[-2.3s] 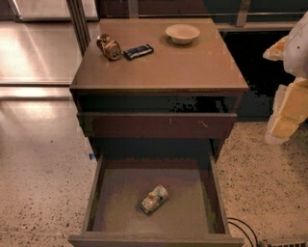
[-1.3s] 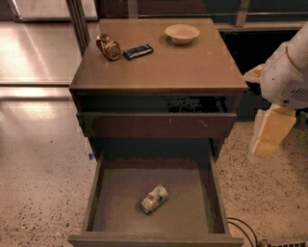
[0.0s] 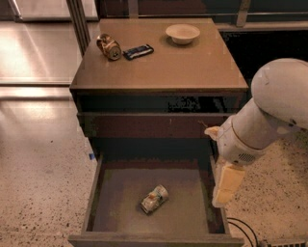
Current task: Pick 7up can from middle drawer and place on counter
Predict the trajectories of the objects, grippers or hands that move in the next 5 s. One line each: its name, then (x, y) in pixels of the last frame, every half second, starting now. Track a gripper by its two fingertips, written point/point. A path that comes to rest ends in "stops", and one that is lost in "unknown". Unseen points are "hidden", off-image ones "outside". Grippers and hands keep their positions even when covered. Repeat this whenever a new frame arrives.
robot gripper: (205, 132)/(217, 206) (199, 142)/(209, 211) (194, 151)/(202, 217) (189, 155)/(197, 218) (178, 162)/(185, 220) (165, 168)/(170, 223) (158, 171)/(161, 223) (151, 171)/(153, 222) (146, 172)/(149, 222) (144, 174)/(148, 224) (145, 176)/(147, 224)

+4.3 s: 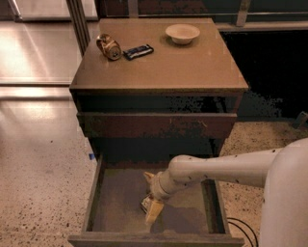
robot gripper: (144, 173)/(148, 223) (144, 175)/(148, 224) (145, 177)/(147, 224) (143, 186)/(144, 220) (141, 195)/(142, 214) (141, 195)/(142, 214) (141, 195)/(142, 214) (145, 182)/(147, 221) (149, 179)/(151, 223) (153, 178)/(155, 222) (154, 182)/(155, 217)

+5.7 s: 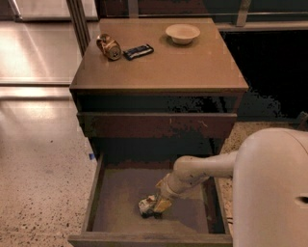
crushed 7up can: (153, 203) (153, 203) (153, 202) (154, 196) (153, 180) (151, 161) (151, 147) (151, 137) (154, 120) (156, 95) (158, 77)
robot gripper: (156, 186)/(155, 211) (156, 189)/(154, 209) (156, 189)/(155, 208) (158, 184)/(157, 202) (158, 168)/(157, 187) (157, 150)/(157, 168) (156, 135)/(156, 154) (156, 126)/(157, 145) (159, 110)/(159, 127) (162, 85)/(162, 102) (164, 68)/(164, 84)

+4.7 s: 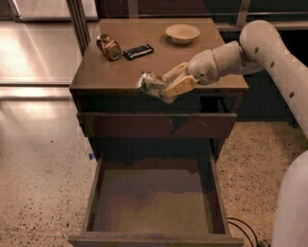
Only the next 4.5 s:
crushed 7up can: (157, 87) (158, 74) (156, 66) (155, 62) (157, 61) (159, 61) (164, 60) stops
robot gripper: (163, 77)/(163, 94) (164, 64)/(164, 80) (162, 57)/(161, 73) (161, 53)/(160, 68) (163, 52)/(161, 68) (166, 52)/(164, 67) (170, 50)/(167, 66) (170, 50)/(167, 65) (170, 48)/(167, 63) (175, 40)/(168, 70)

